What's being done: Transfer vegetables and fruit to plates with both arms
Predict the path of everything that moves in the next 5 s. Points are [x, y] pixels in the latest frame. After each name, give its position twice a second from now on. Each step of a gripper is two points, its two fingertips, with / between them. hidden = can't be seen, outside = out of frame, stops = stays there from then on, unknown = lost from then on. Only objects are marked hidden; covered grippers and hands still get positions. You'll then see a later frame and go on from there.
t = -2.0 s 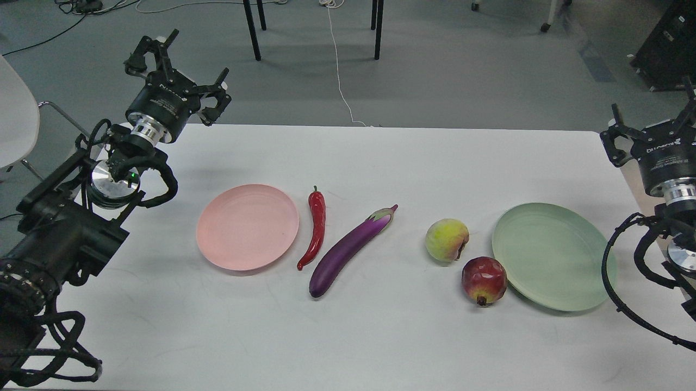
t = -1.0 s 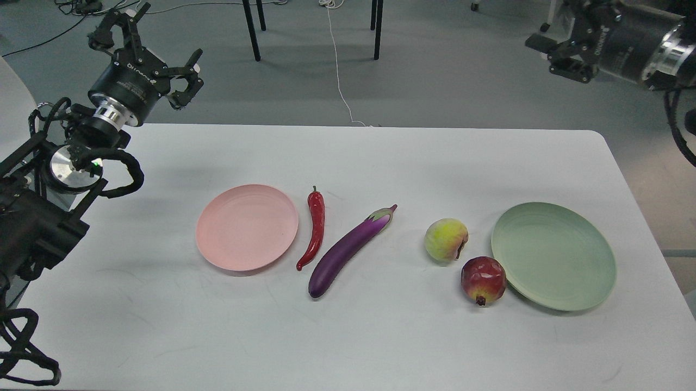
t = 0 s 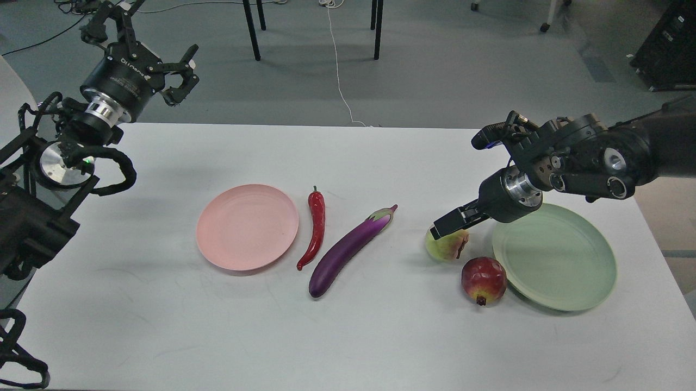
yellow-green peach: [447, 240] [436, 245] [426, 250] [476, 206] [558, 237] [569, 243] [573, 248] [563, 244] [563, 241] [569, 244] [571, 245]
red pomegranate: [484, 280] [484, 280] [484, 280] [484, 280] [484, 280] [484, 280] [484, 280] [482, 283] [474, 256] [513, 249] [532, 255]
robot's left gripper: [145, 1]/[195, 44] outside/[185, 43] [125, 1]/[177, 45] outside/[178, 41] outside/[184, 42] outside/[184, 42] outside/[181, 41] outside/[175, 41] outside/[171, 43] outside/[172, 41] outside/[178, 42]
robot's right gripper: [435, 234]/[468, 222] [417, 245]/[450, 229] [415, 259]/[437, 247] [474, 213]/[500, 205] [556, 246]/[589, 242] [536, 233]/[572, 230] [477, 239]/[510, 231] [462, 276]/[492, 263] [460, 270]/[481, 260] [513, 240]/[538, 227] [516, 236]/[549, 222]

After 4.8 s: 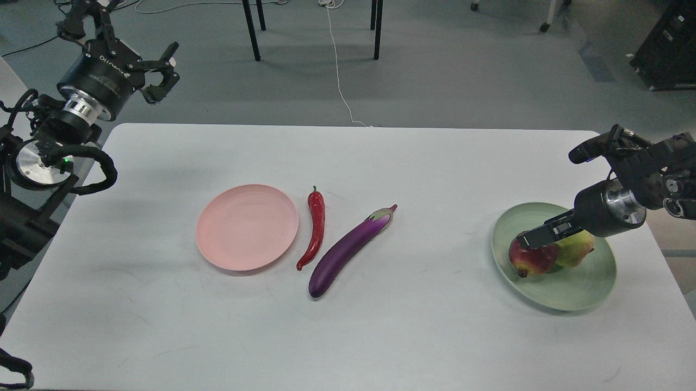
purple eggplant: [349, 249] [349, 249] [349, 249] [349, 249] [349, 249] [353, 249] [352, 246] [350, 242] [351, 235] [291, 212] [249, 210]
robot's left gripper: outside/[175, 42] [204, 7]/[233, 61] [348, 143]/[319, 148] [381, 240]/[355, 209] [373, 261]/[356, 239] [370, 253]/[363, 246] [373, 240]/[355, 218] [370, 246]/[355, 228] [358, 240]/[353, 235] [316, 191]/[310, 186] [261, 228]/[236, 206]
robot's right gripper: [520, 243]/[552, 228] [510, 157]/[542, 166] [581, 80]/[574, 122] [629, 85]/[601, 133] [646, 117]/[611, 162] [661, 56]/[607, 98] outside/[641, 59] outside/[644, 72] [684, 60]/[624, 92] outside/[640, 83] [672, 62]/[612, 90]

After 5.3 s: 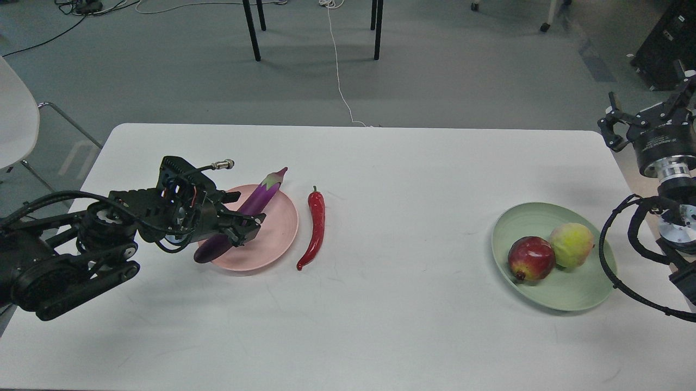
red chili pepper: [315, 229] [315, 229] [315, 229] [316, 228] [330, 222] [344, 216] [313, 208] [282, 222] [263, 230] stops
robot's left gripper: [262, 226]/[236, 205] [323, 213]/[298, 189] [337, 233]/[313, 210] [335, 242]/[311, 219] [343, 248]/[331, 234] [344, 237]/[340, 232] [280, 226]/[272, 216] [277, 239]/[251, 213] [293, 110]/[273, 137] outside/[241, 48] [150, 20]/[200, 55]
robot's right gripper: [675, 63]/[615, 91] [671, 68]/[612, 95] [673, 69]/[613, 96] [672, 68]/[613, 95] [672, 68]/[613, 96] [671, 69]/[612, 97] [680, 70]/[621, 97] [680, 70]/[621, 98] outside/[652, 89] outside/[647, 57] [683, 33]/[618, 61]

